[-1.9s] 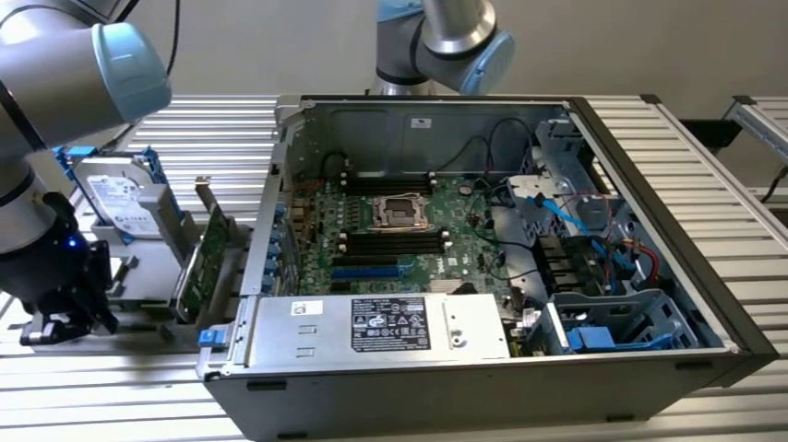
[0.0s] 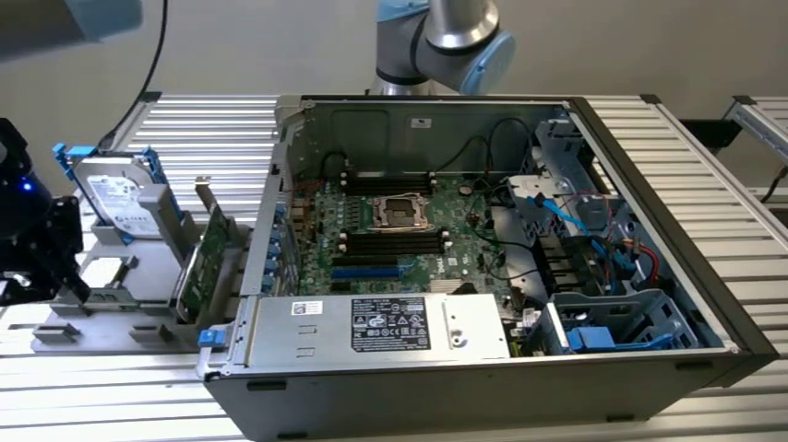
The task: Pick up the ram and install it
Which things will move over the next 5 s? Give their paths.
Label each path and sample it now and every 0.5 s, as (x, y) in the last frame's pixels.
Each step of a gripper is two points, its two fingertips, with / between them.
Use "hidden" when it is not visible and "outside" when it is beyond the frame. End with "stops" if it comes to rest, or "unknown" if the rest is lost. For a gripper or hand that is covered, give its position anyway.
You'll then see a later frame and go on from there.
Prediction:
green RAM stick: (64, 293) (69, 280) (74, 266) (80, 253) (86, 238) (98, 221) (112, 201) (126, 180) (153, 176) (183, 174) (214, 173)
gripper: (78, 296)/(76, 299) (72, 284)/(71, 287) (79, 270)/(77, 273) (89, 255)/(87, 258) (102, 238)/(100, 241) (116, 220)/(114, 223) (131, 200)/(130, 204) (147, 180)/(146, 183) (175, 176)/(173, 179) (204, 175)/(203, 178) (233, 175)/(232, 178)

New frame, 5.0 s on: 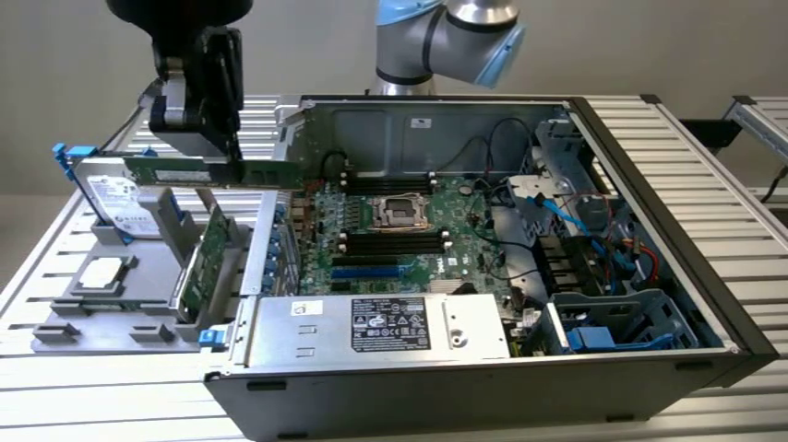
green RAM stick: (214, 173) (244, 172) (273, 172) (301, 172) (331, 171) (353, 168) (368, 165) (384, 161) (395, 157) (397, 151) (396, 146)
gripper: (233, 175)/(232, 178) (262, 174)/(261, 177) (290, 174)/(290, 177) (319, 173)/(319, 176) (348, 172)/(348, 175) (373, 169)/(374, 172) (391, 166)/(392, 169) (400, 162)/(400, 164) (406, 157)/(406, 159) (405, 151)/(405, 153) (404, 146)/(404, 148)

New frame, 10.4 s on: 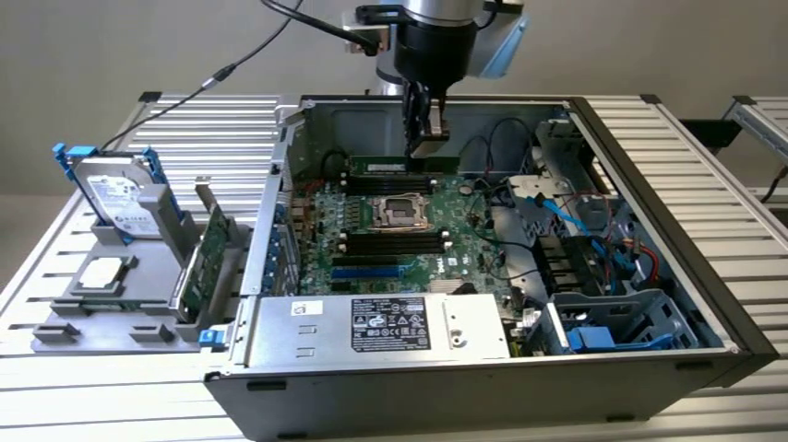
green RAM stick: (405, 166) (400, 175) (390, 182) (388, 187) (390, 191) (391, 195) (393, 200) (395, 204) (396, 207) (396, 211) (396, 214)
gripper: (412, 166)/(412, 168) (409, 175)/(410, 177) (396, 181)/(396, 183) (395, 186)/(395, 188) (396, 190)/(397, 192) (398, 196)/(398, 198) (400, 199)/(401, 201) (401, 202)/(402, 204) (402, 206)/(402, 208) (402, 209)/(403, 211) (403, 212)/(403, 214)

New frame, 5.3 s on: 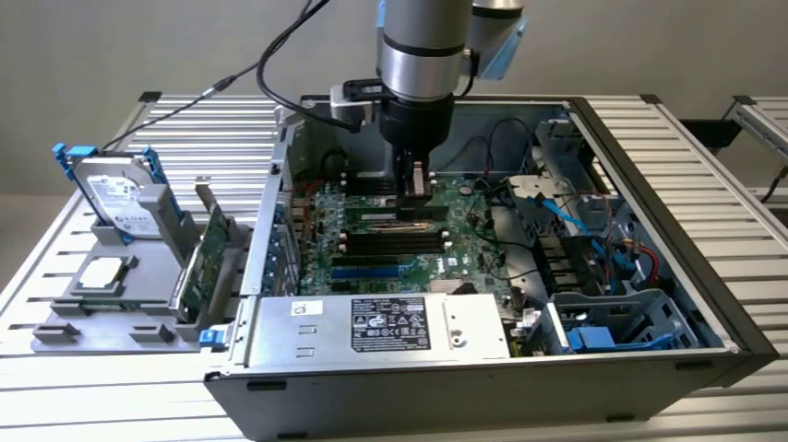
green RAM stick: (396, 216) (400, 220) (402, 225) (401, 230) (399, 234) stops
gripper: (403, 215)/(404, 217) (409, 219)/(409, 221) (409, 223)/(409, 225) (407, 228)/(408, 230) (405, 232)/(405, 234) stops

